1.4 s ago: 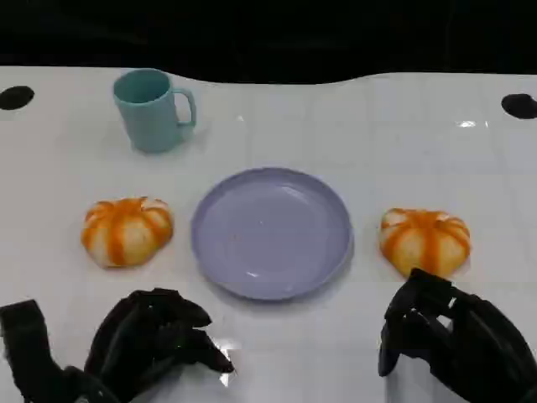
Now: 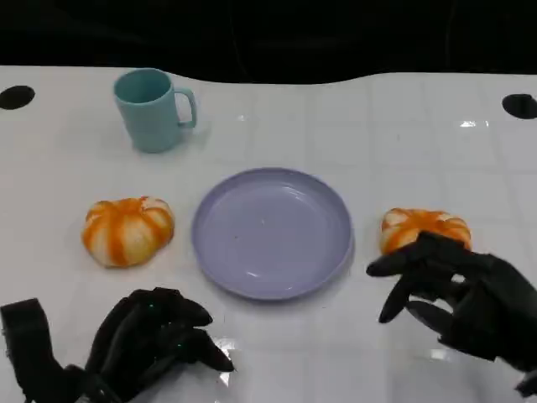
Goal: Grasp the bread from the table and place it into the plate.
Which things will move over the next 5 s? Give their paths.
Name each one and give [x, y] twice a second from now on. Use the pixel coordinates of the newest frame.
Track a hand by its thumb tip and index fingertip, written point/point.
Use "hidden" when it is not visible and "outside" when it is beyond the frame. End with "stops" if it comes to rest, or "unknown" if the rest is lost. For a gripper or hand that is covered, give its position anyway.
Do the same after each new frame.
orange striped bread roll: [425, 243] [425, 243] [425, 243] [425, 243] [423, 242] [420, 241] [412, 223] [405, 204] [354, 201] [293, 201] [281, 213]
right black robot hand: [406, 304]/[367, 271] [425, 303]/[388, 219] [434, 291]/[399, 198] [424, 288]/[391, 201] [415, 288]/[383, 210] [401, 279]/[377, 219] [390, 266]/[373, 221] [384, 246]/[369, 207] [341, 242]/[321, 205] [287, 243]/[262, 207] [276, 251]/[244, 201]

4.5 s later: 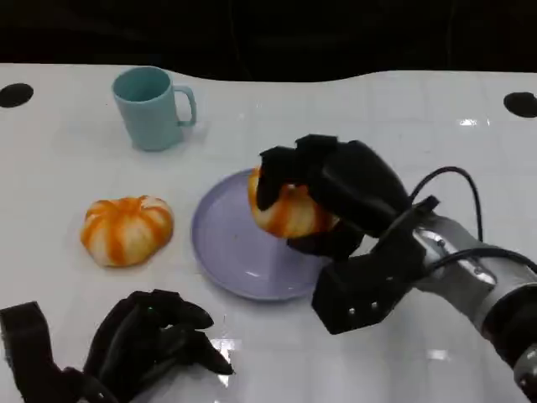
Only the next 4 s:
orange striped bread roll: [293, 201] [281, 213] [271, 225] [267, 244] [266, 251] stops
right black robot hand: [287, 243]/[262, 207] [276, 251]/[244, 201] [270, 259]/[232, 194] [286, 268]/[247, 184] [314, 284]/[291, 228] [352, 305]/[355, 308] [375, 317]/[384, 350] [389, 323]/[390, 367] [399, 328]/[395, 380]

